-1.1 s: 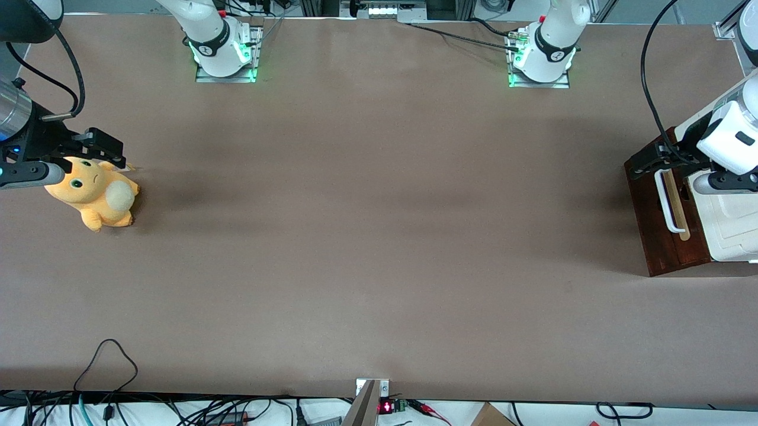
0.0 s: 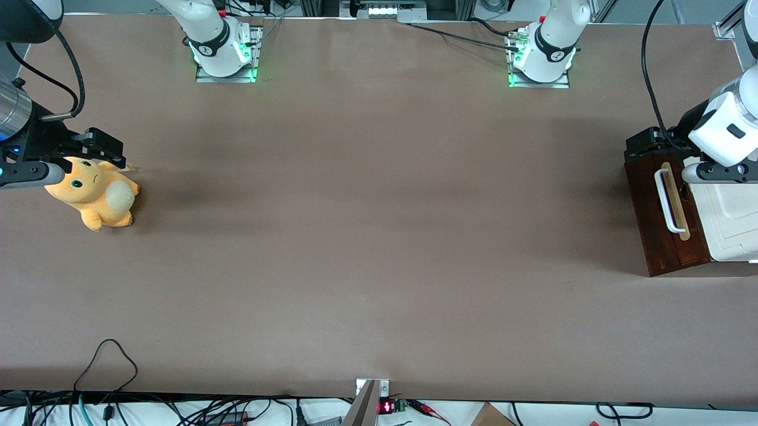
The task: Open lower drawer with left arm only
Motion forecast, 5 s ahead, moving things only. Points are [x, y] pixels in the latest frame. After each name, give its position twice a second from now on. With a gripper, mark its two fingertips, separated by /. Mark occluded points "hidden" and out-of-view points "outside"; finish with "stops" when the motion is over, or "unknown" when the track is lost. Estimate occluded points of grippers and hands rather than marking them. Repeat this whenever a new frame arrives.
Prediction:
gripper: [627, 157]/[673, 157] [638, 159]/[692, 158] [644, 180]/[694, 173] [644, 195]/[681, 187] [642, 200]/[672, 190] [649, 198]/[677, 185] [658, 196]/[677, 187] [668, 196]/[683, 189] [665, 197]/[678, 191] stops

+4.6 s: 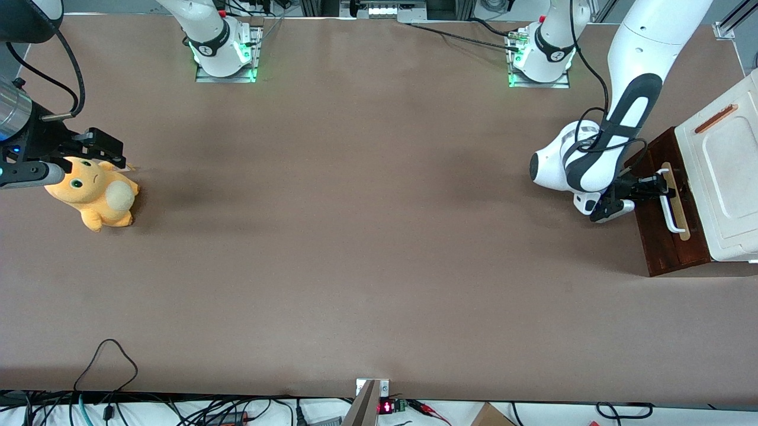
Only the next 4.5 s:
wooden lower drawer with white handle: [708, 201] [697, 202] [686, 202] [675, 202] [665, 203] [655, 203] stops
gripper: [669, 196]/[675, 193] [668, 196]/[673, 194] [655, 198]/[661, 196] [634, 200]/[639, 198] [620, 201]/[625, 199] [606, 207]/[616, 204] [584, 207]/[618, 200] [597, 196]/[645, 192] [615, 167]/[663, 167] [630, 156]/[679, 160]

